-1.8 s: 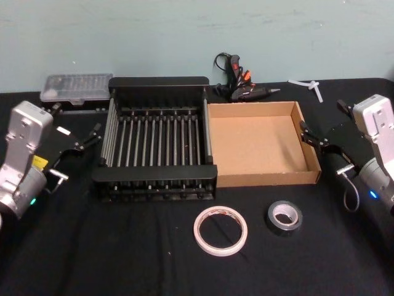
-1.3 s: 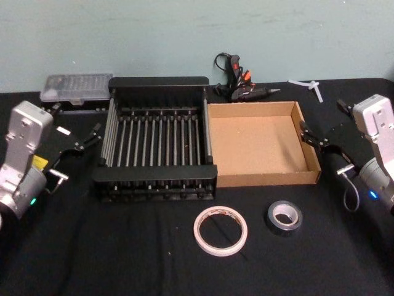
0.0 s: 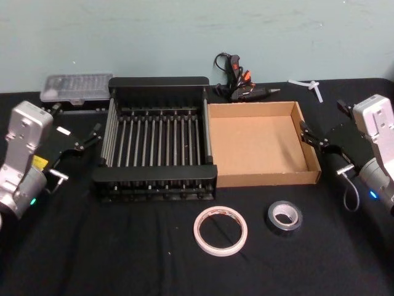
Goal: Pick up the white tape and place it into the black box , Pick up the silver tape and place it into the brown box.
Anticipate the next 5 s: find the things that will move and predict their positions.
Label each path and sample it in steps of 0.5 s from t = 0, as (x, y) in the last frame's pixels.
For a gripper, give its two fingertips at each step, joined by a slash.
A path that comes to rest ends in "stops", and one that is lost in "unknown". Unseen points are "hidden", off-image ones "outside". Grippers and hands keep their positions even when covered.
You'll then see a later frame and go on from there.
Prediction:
robot's right gripper: (301, 119)/(335, 101) (300, 119)/(335, 101) (299, 128)/(335, 111) (295, 158)/(330, 138) (292, 188)/(325, 167) (288, 202)/(320, 184) (284, 207)/(316, 189) (282, 209)/(314, 192) (281, 211)/(313, 193) (283, 210)/(311, 194) (290, 205)/(304, 198)

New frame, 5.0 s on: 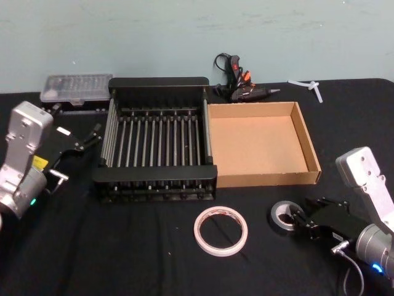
silver tape roll: (287, 218) (290, 218) (290, 208) (284, 175) (275, 131) (265, 120) (263, 132) (261, 144) stops
robot's right gripper: (290, 205)/(304, 198) (296, 203)/(300, 201) (295, 196)/(300, 193) (293, 157)/(297, 154) (284, 114)/(288, 112) (274, 105)/(278, 103) (269, 117)/(273, 115) (268, 118)/(274, 115) (260, 120)/(280, 112) (254, 122)/(287, 110) (255, 123)/(288, 109)

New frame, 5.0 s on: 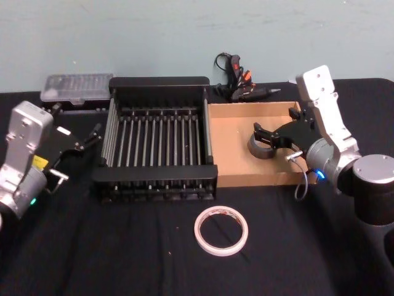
robot's right gripper: (255, 123)/(288, 109) (261, 124)/(294, 109) (263, 147)/(295, 127) (252, 190)/(282, 164) (240, 214)/(270, 186) (229, 219)/(258, 192) (220, 214)/(249, 190) (215, 211)/(245, 188) (216, 213)/(245, 191) (216, 215)/(245, 192) (218, 212)/(242, 193)

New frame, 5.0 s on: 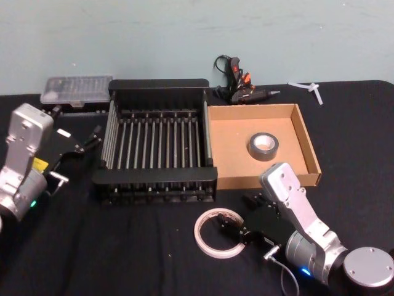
white tape roll: (220, 231) (223, 229) (222, 226) (222, 222) (225, 203) (222, 176) (201, 140) (179, 114) (163, 112) (162, 122) (163, 127)
robot's right gripper: (218, 212)/(242, 193) (225, 207)/(236, 199) (230, 205)/(234, 202) (231, 200)/(234, 198) (236, 187)/(239, 184) (234, 152)/(237, 148) (214, 112)/(218, 109) (192, 92)/(196, 90) (175, 91)/(179, 89) (175, 105)/(178, 103) (176, 107)/(180, 105)

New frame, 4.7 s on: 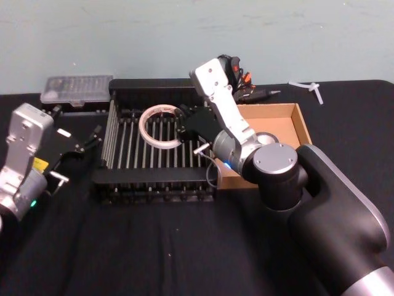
white tape roll: (163, 126) (163, 127) (166, 140) (169, 148) stops
robot's right gripper: (176, 107)/(179, 105) (176, 107)/(180, 105) (167, 110)/(185, 100) (161, 114)/(192, 97) (162, 108)/(195, 90) (206, 72)/(242, 57) (264, 75)/(302, 62) (286, 106)/(322, 94) (283, 123)/(318, 110) stops

